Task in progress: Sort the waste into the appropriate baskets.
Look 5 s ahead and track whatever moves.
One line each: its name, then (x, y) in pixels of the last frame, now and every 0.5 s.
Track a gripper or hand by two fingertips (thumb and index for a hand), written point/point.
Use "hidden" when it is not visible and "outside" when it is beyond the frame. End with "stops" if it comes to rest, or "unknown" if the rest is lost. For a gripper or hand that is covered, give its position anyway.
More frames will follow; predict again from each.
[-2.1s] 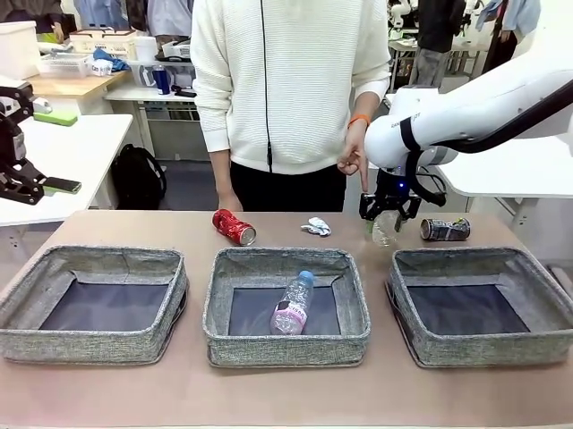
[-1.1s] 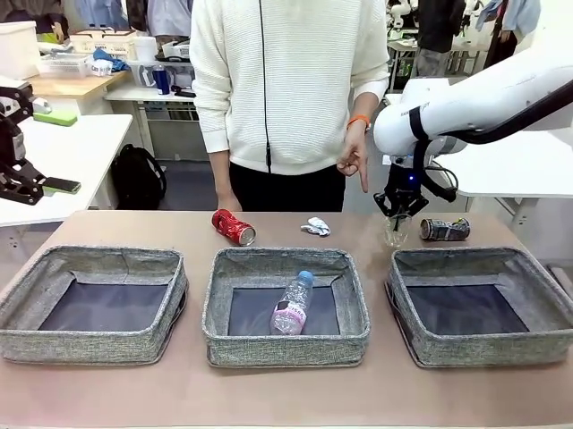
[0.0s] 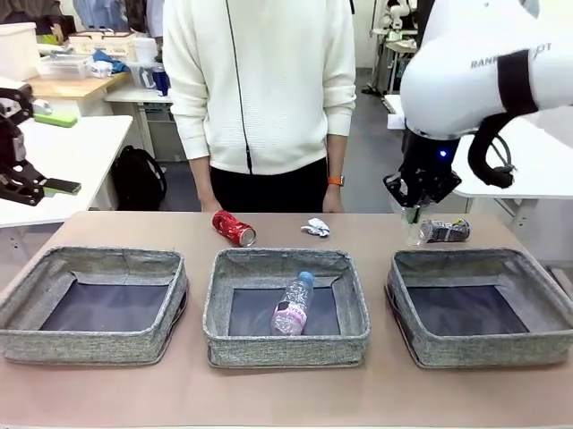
clear plastic cup: (411, 221) (400, 210) (342, 158) (303, 122) (286, 103) (279, 97) (279, 96) (279, 96) (279, 96) (279, 96) (273, 108)
hand on the left: (222, 219)/(217, 231) (218, 218)/(213, 231) (223, 217)/(219, 230) (241, 217)/(235, 229) (254, 214)/(248, 227) (247, 214)/(242, 227) (239, 216)/(233, 229) stops
hand on the right: (323, 217)/(329, 230) (321, 218)/(326, 230) (326, 218)/(332, 231) (340, 216)/(344, 230) (355, 217)/(358, 231) (343, 217)/(347, 231) (337, 215)/(342, 229) (332, 211)/(339, 224) (291, 169)/(291, 193) (269, 187)/(288, 218) (270, 187)/(288, 220)
robot's right gripper: (414, 217)/(413, 217) (409, 216)/(409, 216) (348, 157)/(347, 157) (297, 124)/(296, 124) (284, 106)/(283, 106) (278, 100)/(277, 100) (277, 100)/(276, 100) (277, 100)/(276, 100) (277, 100)/(276, 100) (277, 100)/(276, 100) (271, 110)/(270, 110)

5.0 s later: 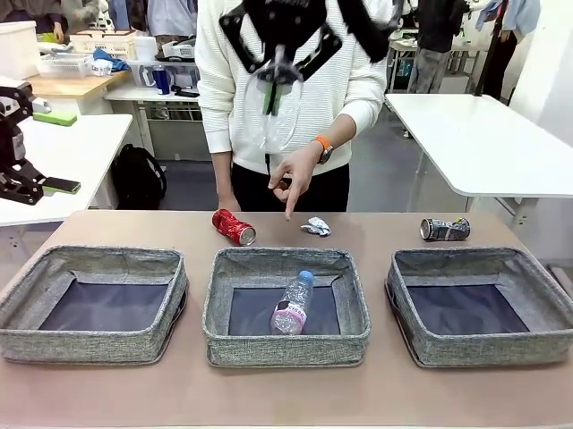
clear plastic cup: (273, 108) (257, 230) (252, 273) (252, 282) (249, 317) (257, 316) stops
hand on the left: (240, 216)/(234, 229) (240, 216)/(233, 229) (239, 216)/(233, 229) (239, 216)/(233, 229) (237, 216)/(231, 229) (232, 216)/(226, 229) (222, 217)/(217, 230) (216, 218)/(210, 231) (215, 218)/(209, 231) (226, 218)/(220, 230) (236, 217)/(231, 230)
hand on the right: (270, 187)/(288, 220) (271, 188)/(288, 221) (271, 188)/(289, 221) (271, 188)/(289, 221) (273, 187)/(290, 218) (289, 189)/(300, 214) (325, 212)/(331, 226) (321, 218)/(328, 231) (320, 218)/(325, 231) (326, 218)/(332, 230) (335, 215)/(340, 229)
robot's right gripper: (271, 110)/(270, 110) (262, 247)/(261, 247) (247, 264)/(247, 264) (270, 267)/(231, 262) (270, 269)/(234, 264) (279, 255)/(227, 245) (299, 163)/(265, 93) (360, 183)/(368, 110) (451, 184)/(449, 115) (467, 215)/(453, 150) (464, 209)/(452, 143)

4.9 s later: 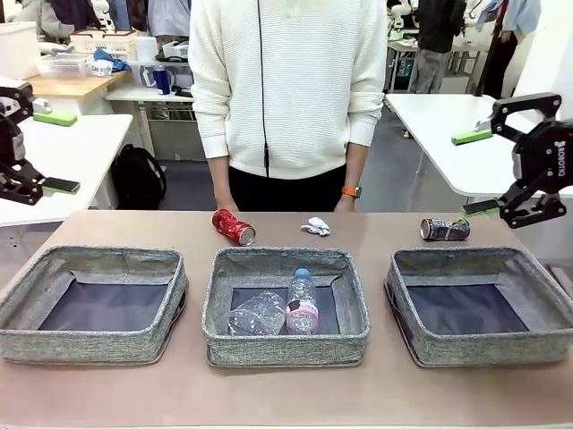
hand on the right: (335, 216)/(340, 230) (333, 211)/(341, 224) (377, 191)/(412, 209) (389, 188)/(428, 206) stops
robot's right gripper: (464, 209)/(452, 142) (464, 209)/(452, 143) (464, 209)/(452, 143) (464, 209)/(452, 143) (465, 212)/(451, 148) (492, 237)/(460, 220) (540, 193)/(512, 208) (518, 204)/(498, 221) (496, 181)/(485, 203) (487, 180)/(486, 204) (460, 194)/(474, 217)

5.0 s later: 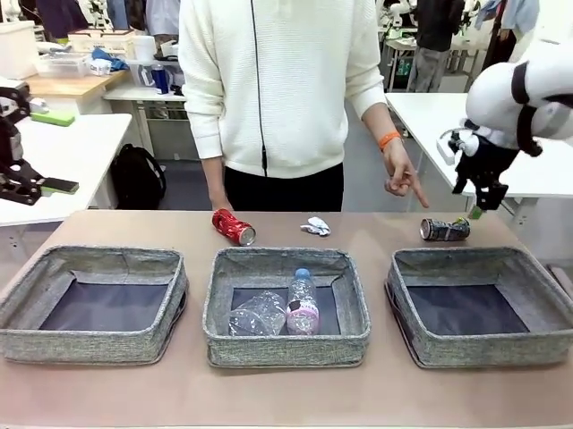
black soda can: (445, 230) (445, 230) (445, 230) (445, 230) (445, 230) (445, 229) (446, 229) (461, 214) (463, 168) (459, 163) (402, 119)
hand on the left: (233, 216)/(227, 230) (234, 216)/(228, 230) (233, 217)/(228, 230) (233, 217)/(227, 230) (232, 217)/(227, 231) (231, 217)/(226, 231) (230, 217)/(225, 231) (227, 217)/(222, 231) (216, 218)/(211, 231) stops
hand on the right: (389, 187)/(427, 207) (391, 188)/(427, 208) (390, 188)/(426, 209) (389, 188)/(424, 210) (388, 189)/(423, 211) (387, 189)/(422, 211) (387, 189)/(422, 211) (375, 190)/(399, 204) (327, 212)/(337, 225) (316, 217)/(321, 231) (322, 218)/(327, 231)
robot's right gripper: (460, 194)/(474, 217) (445, 211)/(457, 232) (440, 216)/(449, 237) (438, 221)/(445, 240) (437, 232)/(441, 241) (439, 234)/(440, 237) (439, 230)/(443, 239) (468, 218)/(469, 224) (476, 175)/(463, 170) (457, 176)/(441, 168) (401, 134)/(381, 122)

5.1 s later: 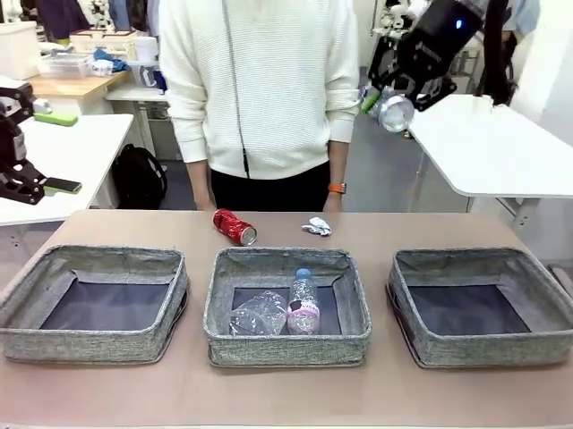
black soda can: (388, 108) (349, 91) (325, 81) (300, 72) (298, 74) (297, 74) (297, 74) (297, 74) (318, 89) (371, 128) (423, 166)
hand on the left: (217, 219)/(211, 232) (226, 218)/(221, 231) (234, 217)/(228, 230) (242, 216)/(235, 229) (243, 216)/(236, 229) stops
hand on the right: (323, 218)/(329, 231) (330, 218)/(335, 230) (335, 217)/(340, 230) (340, 216)/(345, 230) (339, 216)/(345, 230) (339, 215)/(345, 228) (342, 208)/(355, 222) (369, 192)/(399, 208) (387, 183)/(429, 202) (392, 186)/(435, 206) (396, 189)/(440, 210)
robot's right gripper: (384, 123)/(364, 110) (341, 114)/(316, 103) (318, 96)/(291, 88) (308, 89)/(282, 81) (305, 91)/(278, 84) (305, 91)/(278, 84) (305, 91)/(278, 84) (305, 91)/(278, 84) (305, 91)/(278, 84) (312, 93)/(285, 86) (410, 144)/(387, 136)

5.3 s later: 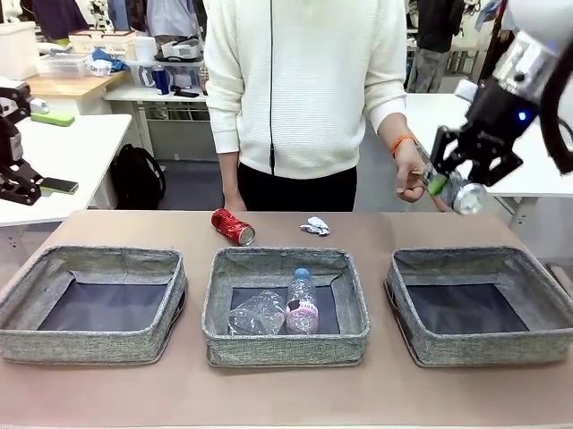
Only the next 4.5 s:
black soda can: (455, 189) (456, 215) (456, 241) (443, 287) (438, 298) stops
hand on the left: (246, 214)/(240, 227) (246, 214)/(240, 227) (246, 214)/(240, 227) (246, 214)/(240, 227) (242, 216)/(236, 228) (226, 217)/(220, 230) (225, 217)/(220, 230) (230, 217)/(224, 230) (234, 217)/(228, 231) (235, 217)/(229, 231)
hand on the right: (399, 190)/(444, 212) (398, 191)/(443, 212) (397, 191)/(442, 213) (397, 191)/(441, 213) (384, 183)/(396, 199) (343, 208)/(348, 221) (332, 215)/(337, 229) stops
robot's right gripper: (452, 194)/(431, 186) (463, 244)/(443, 236) (476, 246)/(440, 232) (480, 245)/(439, 230) (480, 240)/(435, 222) (431, 177)/(408, 131) (463, 161)/(479, 99) (447, 156)/(458, 93) stops

